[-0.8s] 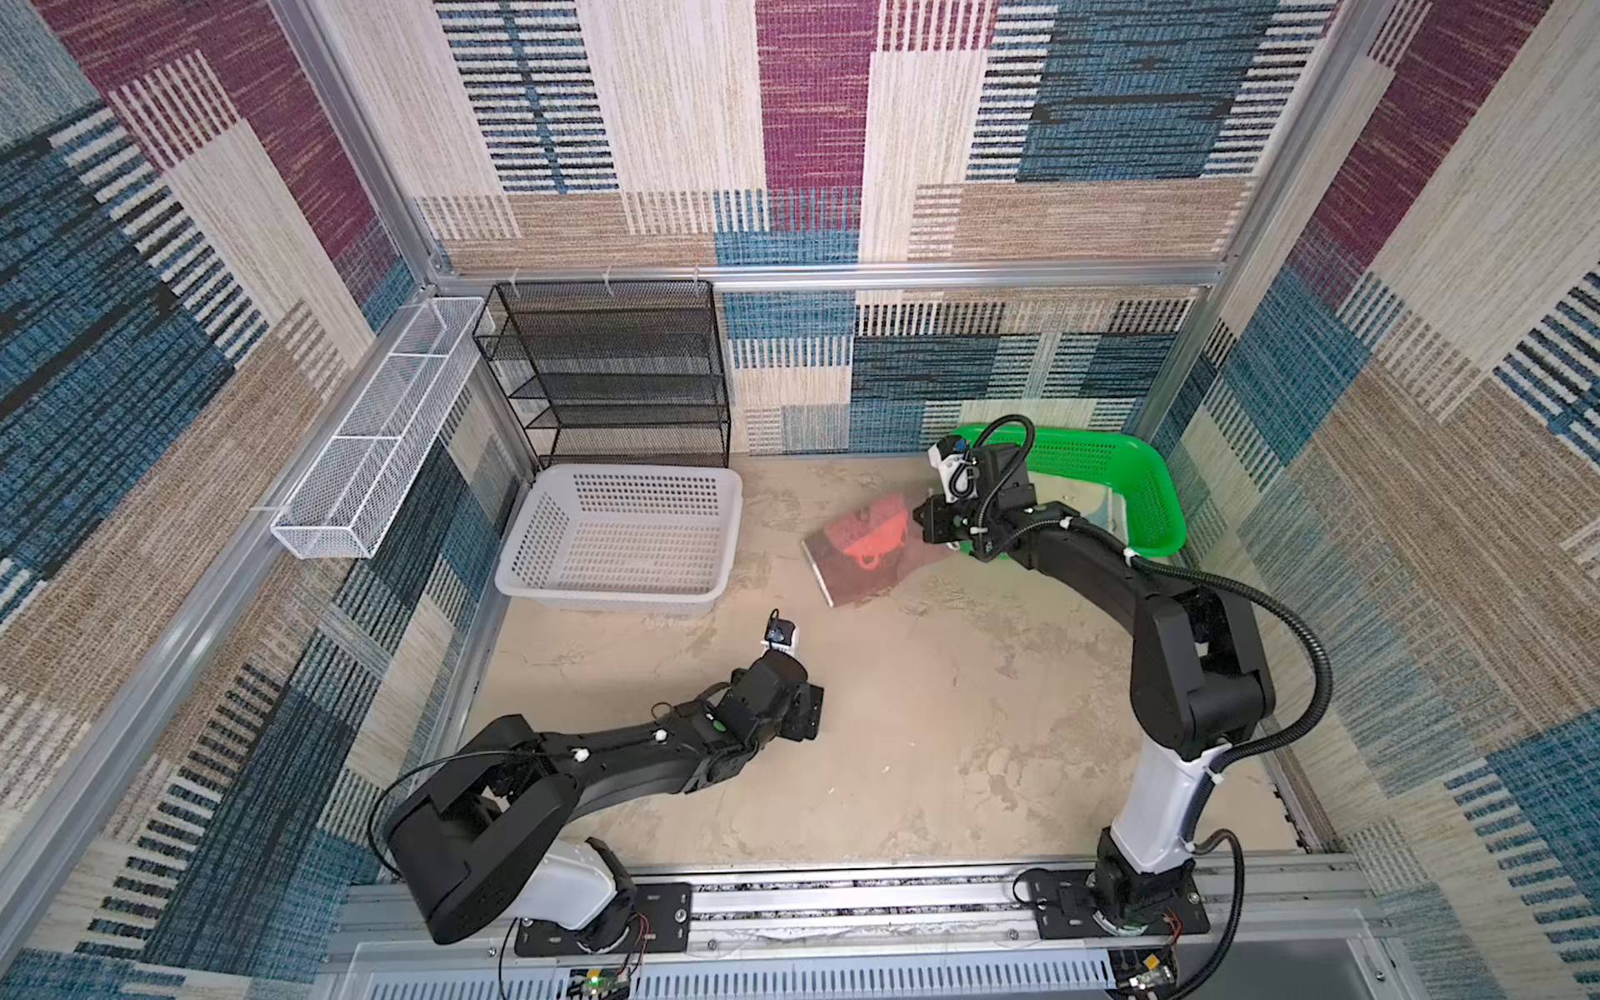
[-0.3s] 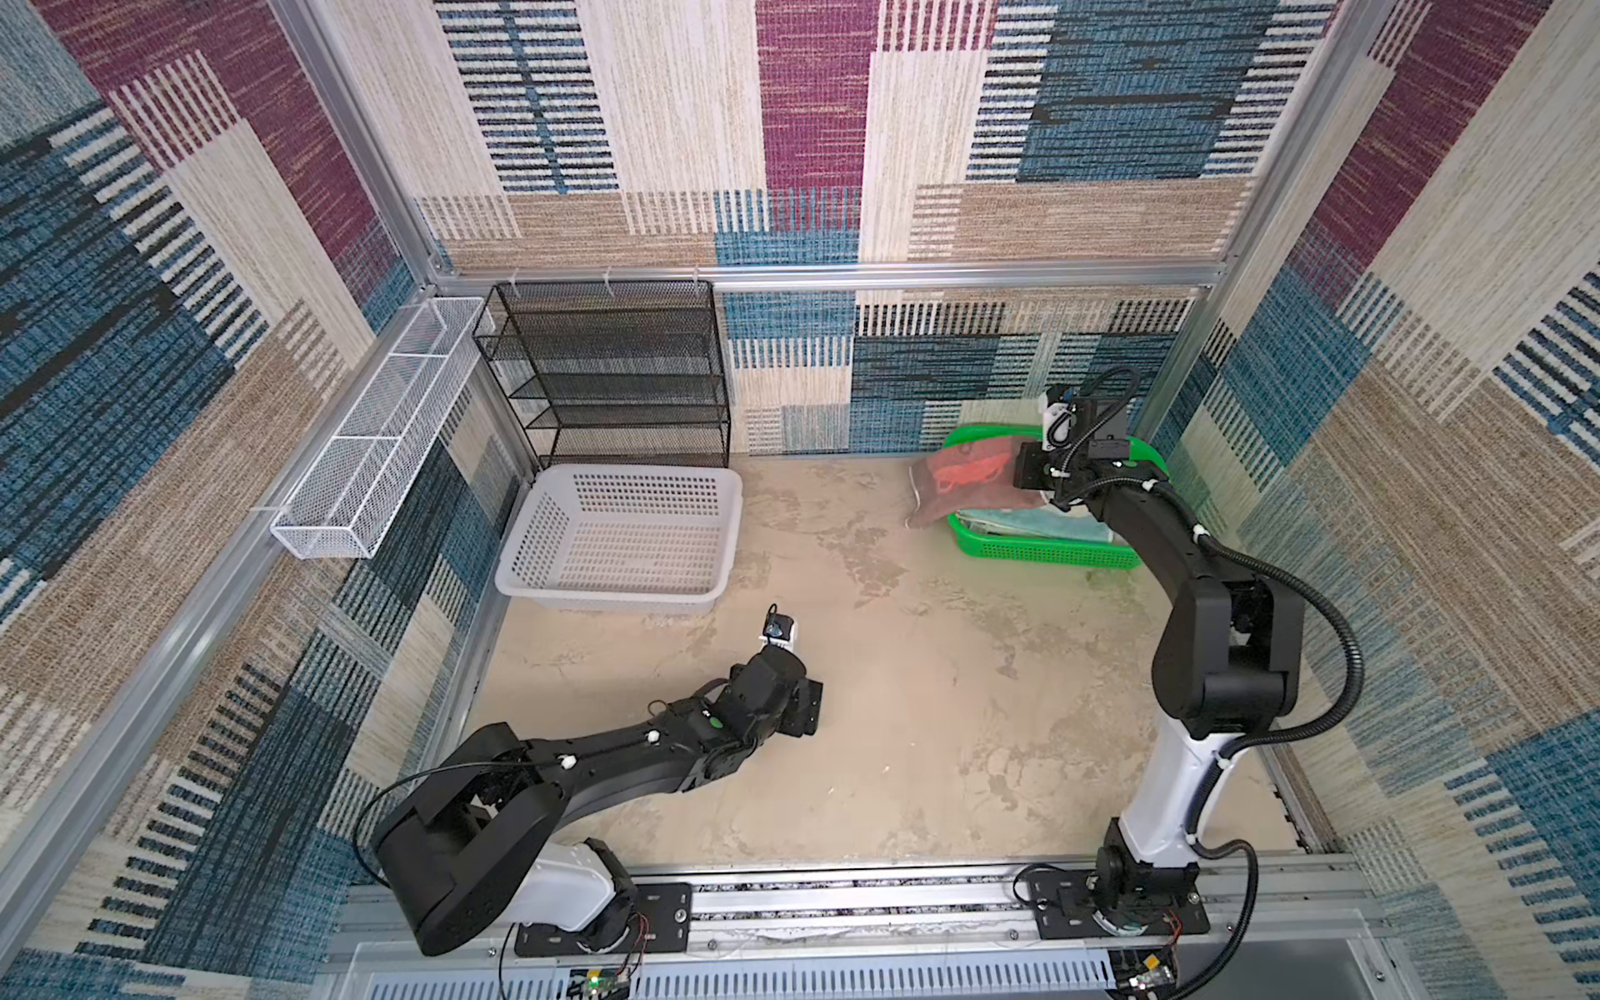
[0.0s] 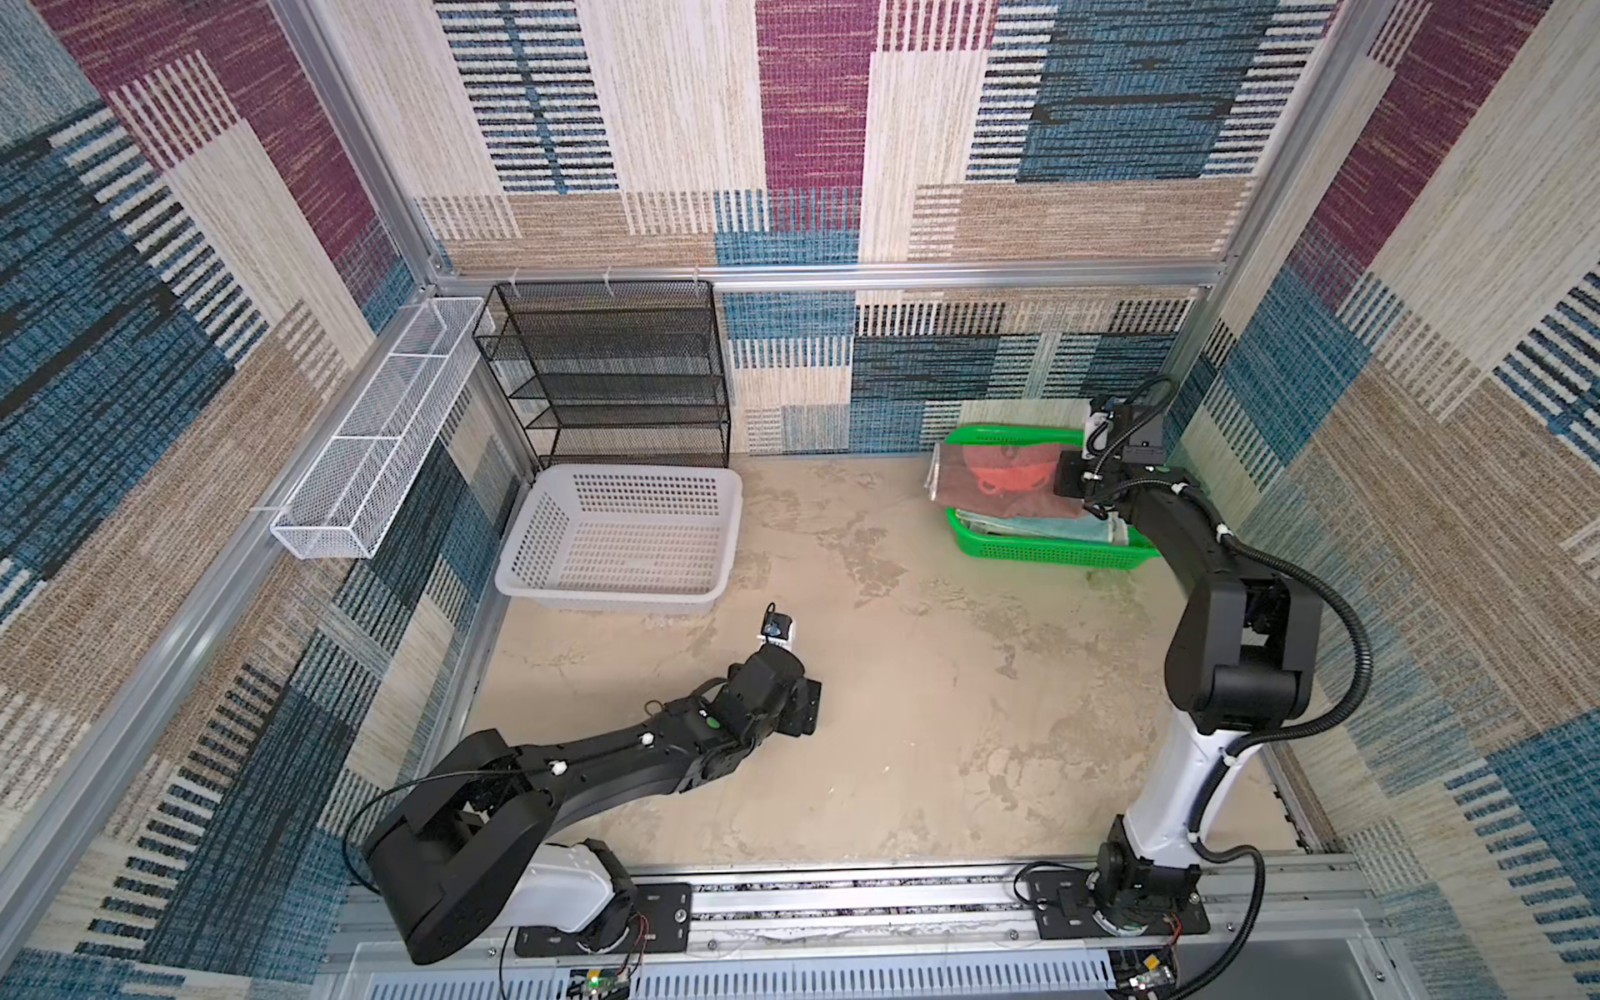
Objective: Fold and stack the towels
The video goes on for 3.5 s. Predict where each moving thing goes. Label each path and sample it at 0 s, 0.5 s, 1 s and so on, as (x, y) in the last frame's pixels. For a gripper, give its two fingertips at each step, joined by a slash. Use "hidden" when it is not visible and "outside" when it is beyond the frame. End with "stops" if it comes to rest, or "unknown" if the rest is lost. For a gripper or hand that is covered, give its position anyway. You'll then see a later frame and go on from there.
folded red and brown towel: (1008, 480) (1025, 494) (1037, 502) stops
robot's left gripper: (766, 676)/(816, 688) (760, 677)/(811, 688) (746, 668)/(809, 680) (681, 654)/(749, 658) (620, 639)/(691, 639) (595, 634)/(663, 632) (594, 615)/(658, 610) (596, 603)/(659, 597)
robot's right gripper: (1066, 470)/(1070, 470) (1076, 477)/(1103, 480) (1047, 491)/(1107, 496) (1000, 560)/(1061, 558) (1014, 589)/(1078, 587) (1023, 590)/(1089, 589) stops

